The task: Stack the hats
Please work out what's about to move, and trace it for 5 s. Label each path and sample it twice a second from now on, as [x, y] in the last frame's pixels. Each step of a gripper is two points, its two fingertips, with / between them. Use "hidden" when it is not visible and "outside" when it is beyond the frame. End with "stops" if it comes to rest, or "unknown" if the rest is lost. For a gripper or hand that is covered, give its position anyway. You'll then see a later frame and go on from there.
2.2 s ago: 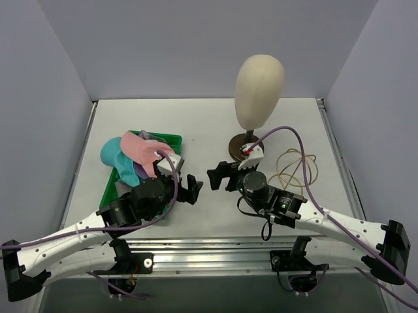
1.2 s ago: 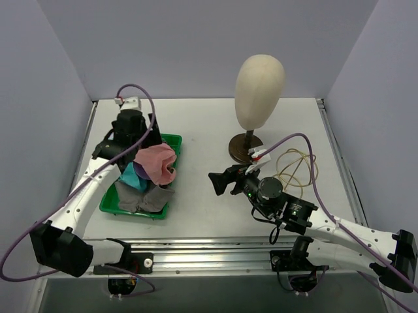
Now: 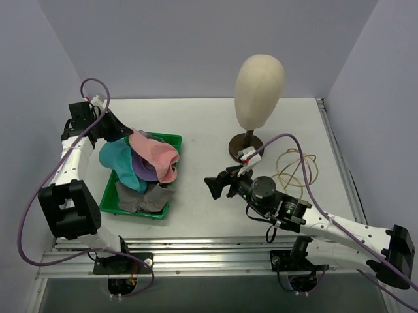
pink cap: [155, 155] [160, 150] [165, 139] [167, 136] [174, 130] [190, 123] [215, 102] [241, 87] [252, 87] [255, 88] [257, 86]
robot's left gripper: [132, 132]/[132, 132] [137, 125]/[137, 125] [136, 117]/[136, 117] [137, 115]/[137, 115] [136, 109]/[136, 109] [138, 109]/[138, 109] [179, 113]/[179, 113] [215, 115]/[215, 115] [233, 121]/[233, 121] [244, 128]/[244, 128] [243, 133]/[248, 138]
robot's right gripper: [205, 179]/[226, 168] [177, 161]/[196, 156] [187, 152]/[200, 150] [191, 151]/[200, 149] [191, 151]/[197, 149] [201, 141]/[202, 140] [255, 75]/[258, 75] [279, 58]/[282, 57] [284, 50]/[286, 50] [281, 50]/[284, 50] [280, 49]/[285, 48]

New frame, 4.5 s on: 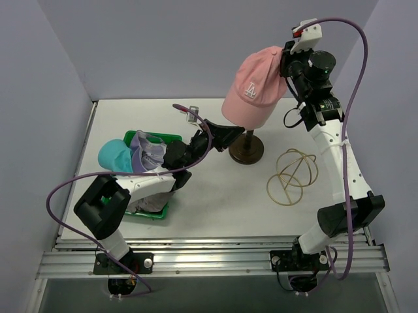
robot's left gripper: [244, 128]/[244, 128] [242, 134]/[248, 139] [220, 107]/[234, 113] [214, 100]/[226, 106] [226, 100]/[234, 107] [230, 100]/[236, 105] [224, 105]/[231, 109] [209, 123]/[221, 127] [226, 149]/[240, 154] [240, 141]/[254, 144] [241, 139]/[254, 141]
robot's right gripper: [281, 50]/[284, 50] [280, 49]/[284, 48] [279, 47]/[283, 46] [278, 46]/[282, 45] [276, 48]/[279, 47] [276, 48]/[280, 47] [281, 52]/[288, 52] [292, 56]/[306, 59] [300, 72]/[315, 77] [320, 70]/[338, 75] [319, 75]/[338, 78]

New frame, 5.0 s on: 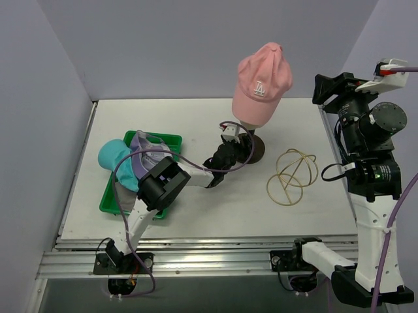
pink cap: [261, 83] [261, 83] [253, 81] [237, 79] [227, 76] [227, 76] [227, 76] [227, 76] [227, 73] stops
mannequin head on wooden stand: [257, 106] [257, 106] [251, 104] [237, 102] [228, 98] stops
robot's left gripper: [241, 139]/[254, 141] [247, 134]/[254, 136] [243, 132]/[249, 134] [229, 129]/[233, 132] [220, 124]/[229, 129] [203, 128]/[214, 130] [189, 109]/[202, 112] [194, 105]/[208, 108] [197, 91]/[211, 95] [195, 86]/[208, 88] [200, 79]/[201, 79]
robot's right gripper: [319, 75]/[338, 78] [321, 76]/[340, 78] [318, 78]/[338, 80] [301, 77]/[317, 79] [286, 68]/[298, 71] [271, 53]/[281, 56] [263, 54]/[272, 57] [257, 59]/[265, 61] [255, 62]/[260, 64] [253, 66]/[255, 67] [256, 60]/[258, 61]

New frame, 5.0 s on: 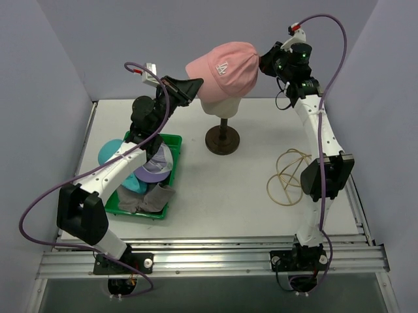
robot's left gripper: [200, 79]/[201, 79] [200, 77]/[200, 77] [198, 76]/[198, 76] [197, 78]/[197, 78] [196, 80]/[196, 80] [194, 82]/[194, 82] [196, 83]/[196, 83] [197, 83]/[197, 83] [194, 88]/[194, 87] stops
robot's right gripper: [256, 60]/[258, 60] [259, 59]/[265, 60] [259, 51]/[266, 51] [250, 61]/[257, 61] [249, 61]/[253, 61] [247, 61]/[256, 61] [248, 64]/[254, 64] [250, 61]/[252, 61] [242, 57]/[244, 57] [246, 60]/[249, 60] [262, 56]/[267, 57]

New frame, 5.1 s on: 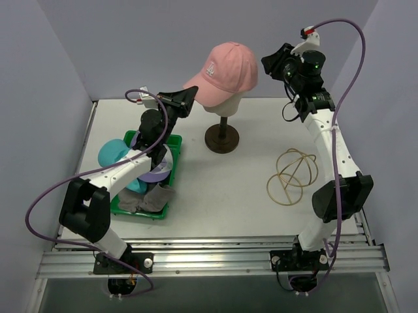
purple cap: [151, 158] [151, 158] [151, 158] [151, 158] [151, 158] [151, 158] [151, 158] [151, 158] [151, 158] [152, 156] [157, 151]
teal cap: [121, 165] [121, 165] [121, 165] [121, 165] [121, 165] [121, 165] [121, 165] [121, 165] [121, 165] [122, 164] [130, 159]
robot's left gripper: [196, 88]/[196, 88] [195, 90]/[195, 90] [189, 110]/[191, 96] [160, 116]/[170, 102] [123, 135]/[146, 128] [122, 163]/[144, 158] [129, 174]/[145, 169] [139, 174]/[153, 169] [134, 179]/[148, 172] [141, 176]/[149, 172] [147, 160]/[147, 160]
robot's right gripper: [262, 59]/[267, 61] [254, 71]/[258, 72] [254, 72]/[258, 73] [253, 72]/[257, 73] [269, 90]/[273, 92] [239, 140]/[246, 140] [231, 162]/[238, 161] [238, 164]/[246, 162] [235, 166]/[243, 164] [234, 166]/[241, 164] [232, 165]/[239, 163]

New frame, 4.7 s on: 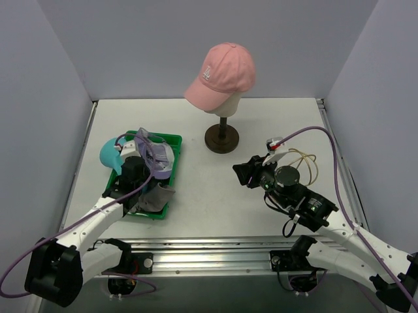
purple cap: [153, 155] [159, 148] [176, 156] [190, 168] [195, 169] [182, 161] [176, 161] [178, 164] [179, 158] [181, 148] [185, 151]
teal cap: [123, 163] [135, 157] [139, 157] stops
robot's left gripper: [146, 170]/[148, 169] [148, 156]/[148, 156] [158, 150]/[158, 150] [165, 168]/[165, 168] [169, 164]/[169, 164] [137, 149]/[153, 146] [135, 158]/[147, 143] [148, 158]/[156, 141] [155, 151]/[155, 151] [161, 148]/[161, 148] [169, 152]/[169, 152]
robot's right gripper: [234, 166]/[241, 164] [227, 155]/[236, 153] [206, 141]/[218, 129] [198, 153]/[207, 137] [199, 151]/[201, 148] [186, 154]/[188, 151] [179, 146]/[182, 144] [169, 154]/[172, 152] [167, 165]/[171, 159] [194, 178]/[208, 163] [241, 160]/[255, 155]

